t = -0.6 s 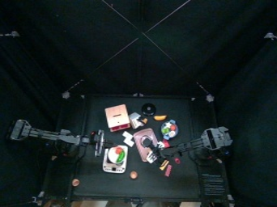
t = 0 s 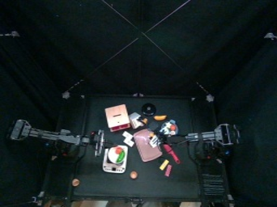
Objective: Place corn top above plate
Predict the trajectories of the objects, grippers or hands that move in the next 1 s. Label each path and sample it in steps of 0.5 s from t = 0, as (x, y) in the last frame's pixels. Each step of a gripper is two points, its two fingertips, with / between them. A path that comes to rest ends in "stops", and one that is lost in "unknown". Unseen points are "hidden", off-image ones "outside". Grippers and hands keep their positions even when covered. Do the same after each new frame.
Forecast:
robot's right gripper: (148, 144)/(153, 138) (150, 125)/(156, 122) (148, 124)/(155, 120)

